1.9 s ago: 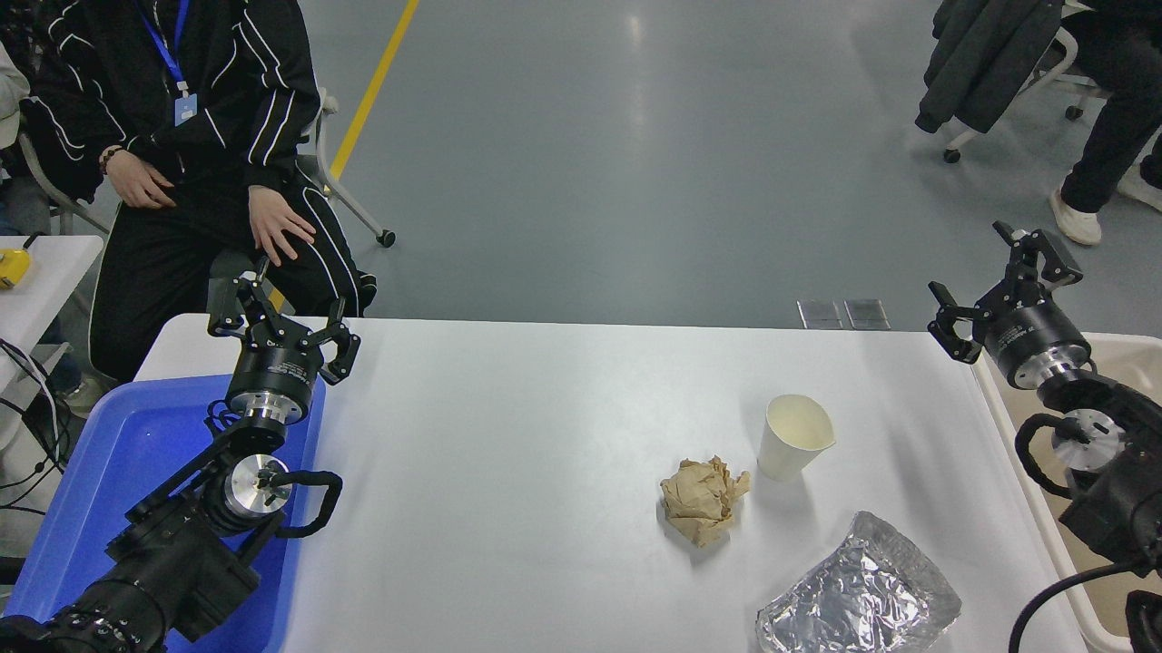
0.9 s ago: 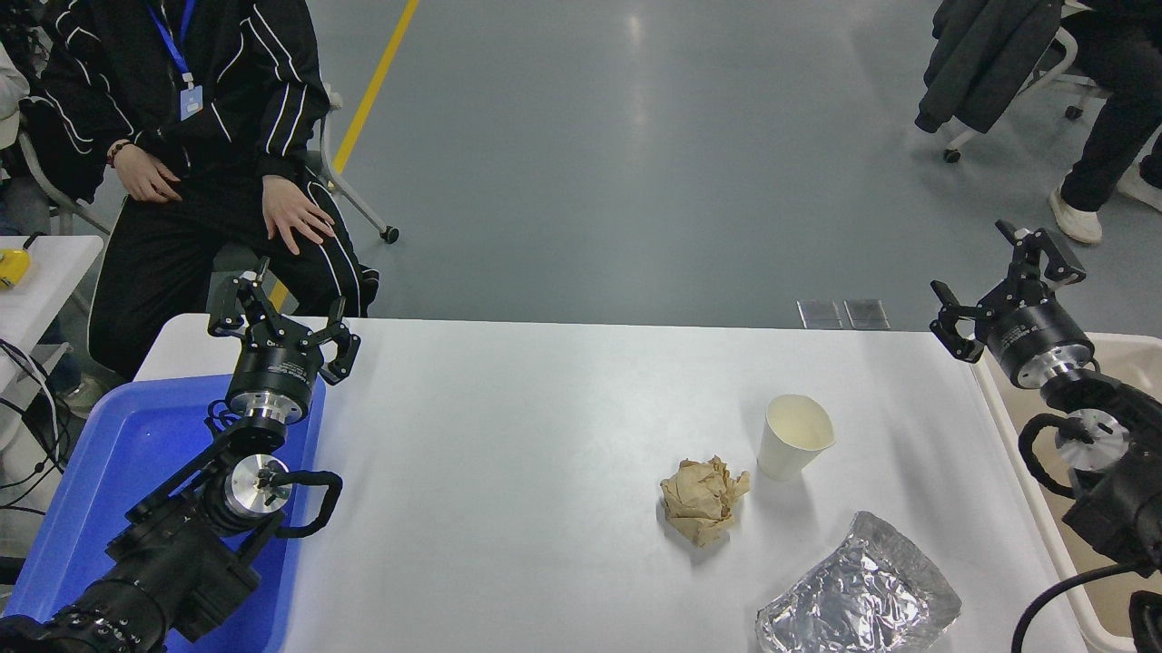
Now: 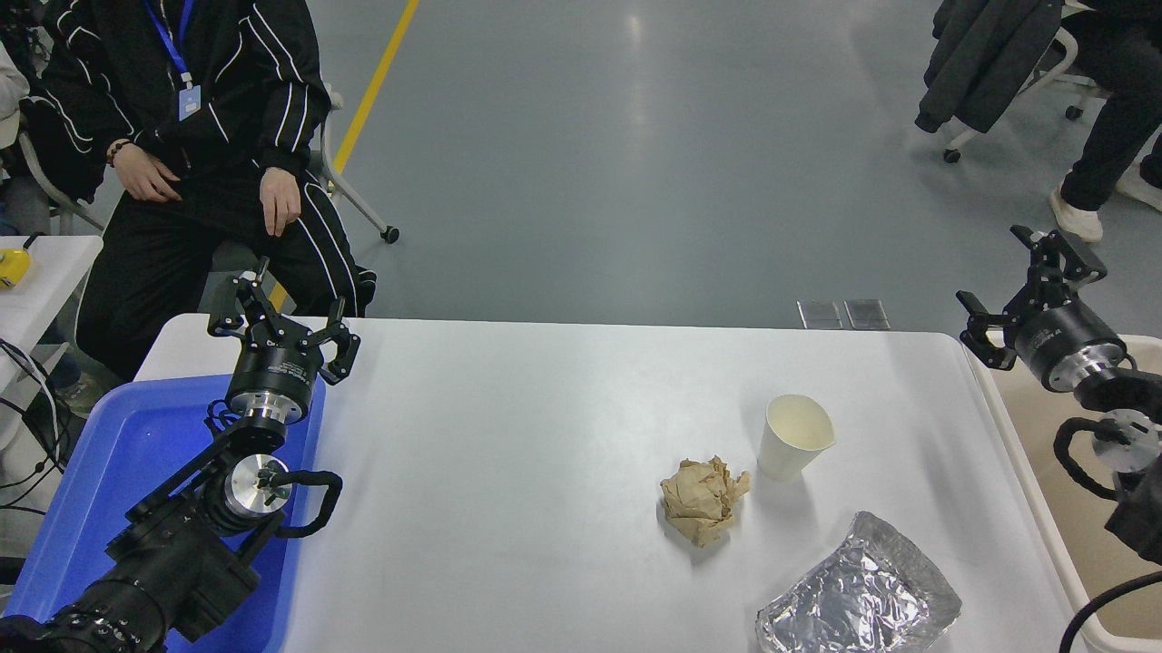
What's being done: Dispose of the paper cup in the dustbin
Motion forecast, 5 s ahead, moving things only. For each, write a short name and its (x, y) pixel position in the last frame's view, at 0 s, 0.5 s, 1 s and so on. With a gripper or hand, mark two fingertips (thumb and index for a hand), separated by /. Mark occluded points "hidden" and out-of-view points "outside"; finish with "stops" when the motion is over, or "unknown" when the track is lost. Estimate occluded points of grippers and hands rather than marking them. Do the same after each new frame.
right hand: (267, 219)/(271, 234) (265, 236)/(274, 254) (260, 237)/(268, 256) stops
robot's right gripper: (1020, 224)/(967, 284) (972, 232)/(947, 298) (874, 218)/(909, 266) (794, 192)/(839, 229) (786, 165)/(834, 200) (795, 207)/(845, 237) (766, 314)/(820, 301) (776, 384)/(826, 364) (789, 411)/(836, 393) (791, 421)/(828, 407) (791, 423)/(823, 410)

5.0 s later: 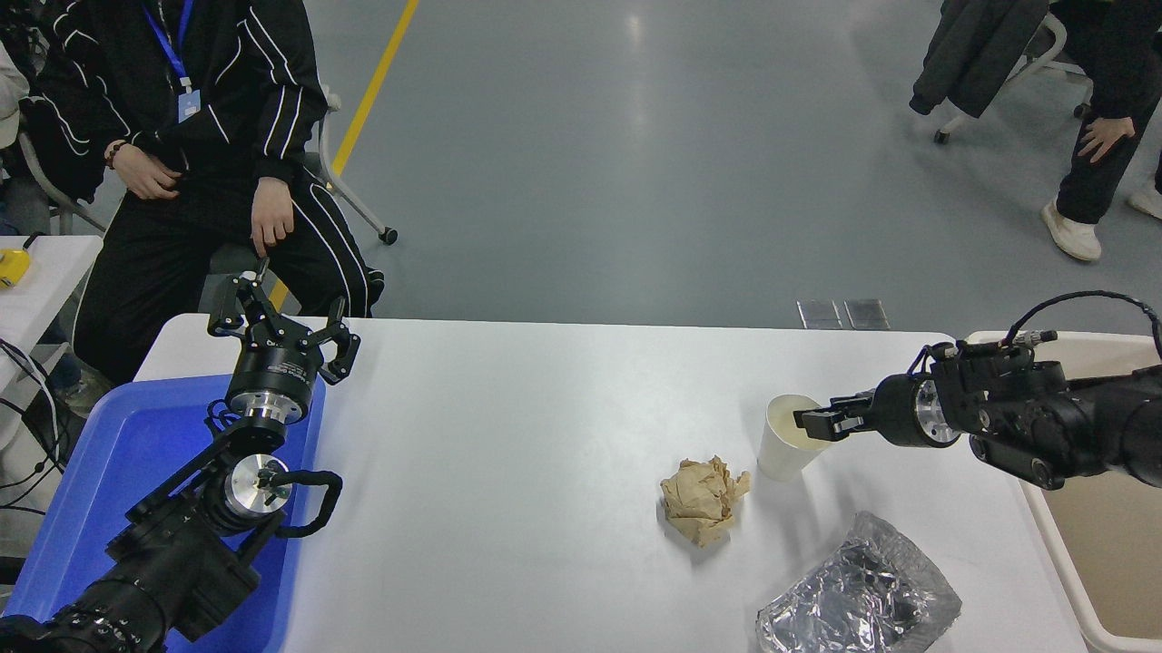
white paper cup: (793, 437) (796, 437) (790, 423) (787, 344) (895, 219) (1036, 203) (1140, 304) hidden hidden (1140, 483) hidden
robot's right gripper: (792, 423)/(823, 410) (808, 426)/(808, 426) (805, 418)/(805, 418) (796, 338)/(796, 338) (900, 218)/(900, 218) (1067, 200)/(1067, 200) outside outside outside (1152, 466)/outside (1151, 436)/outside

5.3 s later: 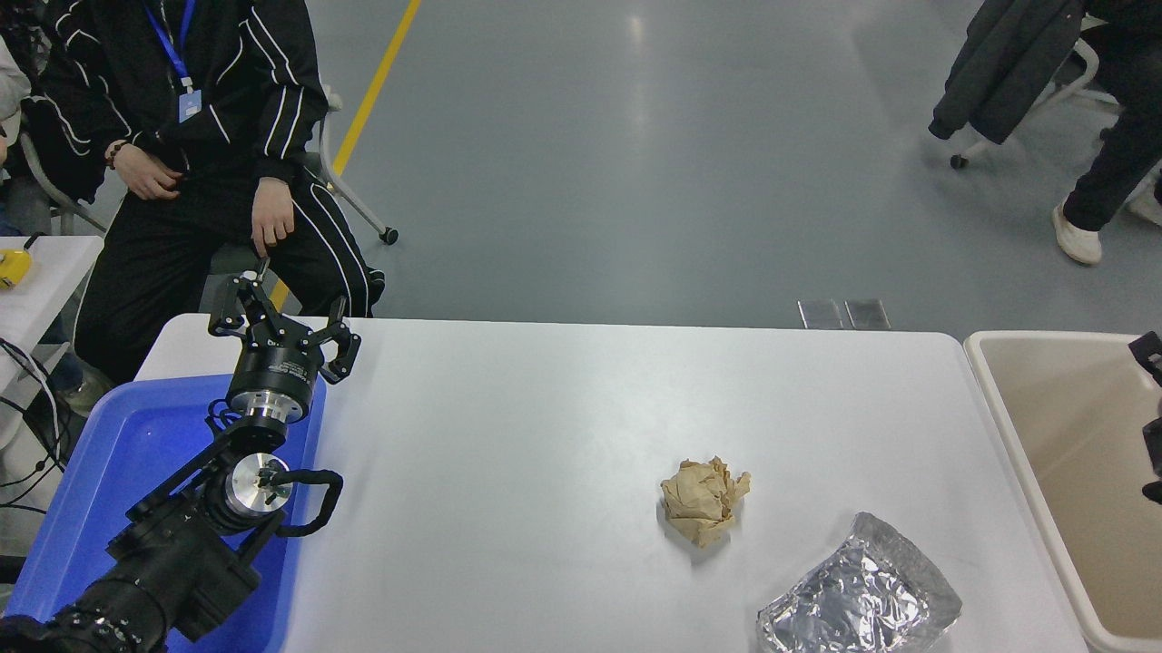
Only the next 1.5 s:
robot's right gripper: (1155, 353)/outside outside (1121, 37)/(1071, 119) (1069, 78)/(996, 146)

